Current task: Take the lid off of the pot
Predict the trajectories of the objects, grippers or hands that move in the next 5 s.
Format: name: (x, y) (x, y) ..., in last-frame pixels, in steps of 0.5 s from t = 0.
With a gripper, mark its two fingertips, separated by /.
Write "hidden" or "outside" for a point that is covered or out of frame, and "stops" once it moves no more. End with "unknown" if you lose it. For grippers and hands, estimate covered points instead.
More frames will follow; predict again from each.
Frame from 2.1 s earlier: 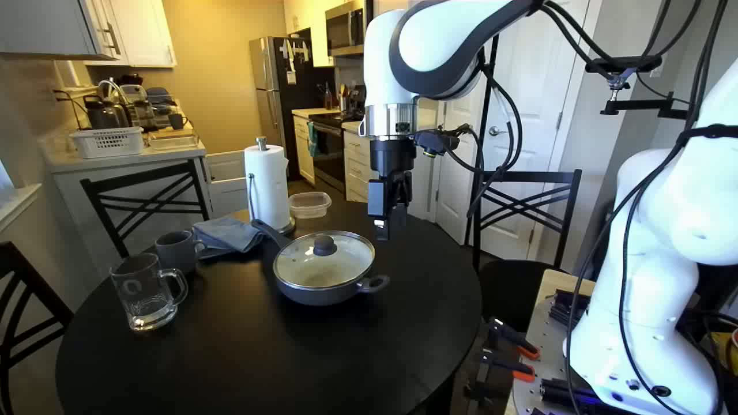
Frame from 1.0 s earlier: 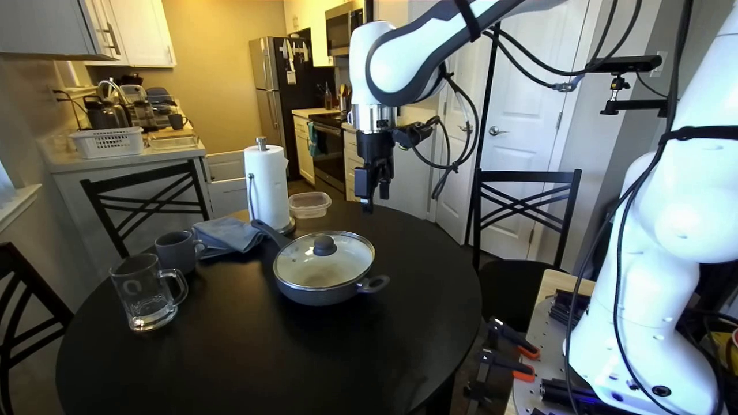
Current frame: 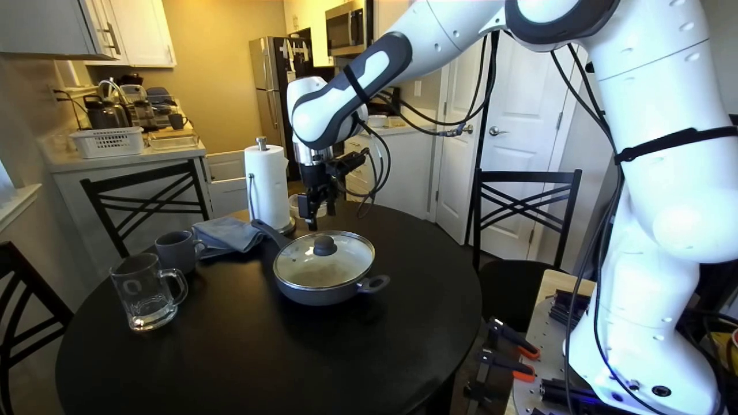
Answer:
gripper: (332, 215)/(315, 229) (321, 229)/(304, 244) (327, 234)/(310, 248) (332, 235)/(315, 250) (333, 236)/(316, 251) (333, 239)/(314, 253) (330, 241)/(317, 251) (331, 239)/(314, 251) (332, 237)/(313, 250) (330, 242)/(318, 250) (334, 240)/(321, 249)

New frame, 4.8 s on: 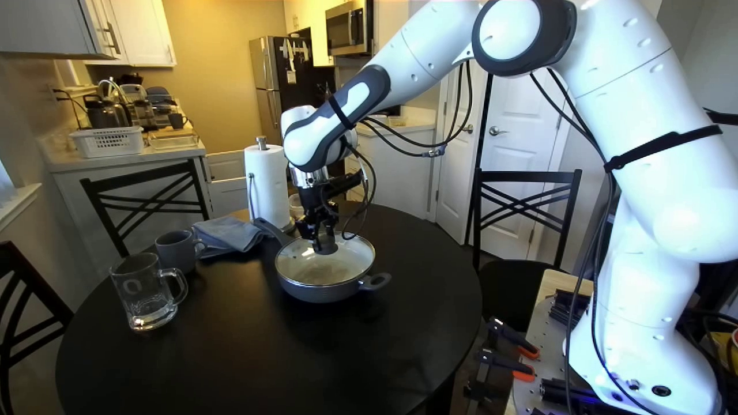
glass pot lid: (325, 257) (334, 248) (338, 236) (379, 235) (416, 237) (445, 246) (450, 255) (441, 258) (424, 253) (410, 252) (406, 254)
gripper: (331, 241)/(319, 250) (339, 231)/(325, 239) (345, 220)/(331, 227) (385, 222)/(369, 227) (424, 222)/(406, 225) (455, 231)/(436, 233) (458, 241)/(439, 243) (450, 246)/(432, 249) (428, 241)/(411, 244) (415, 238)/(397, 240) (409, 233)/(382, 237)

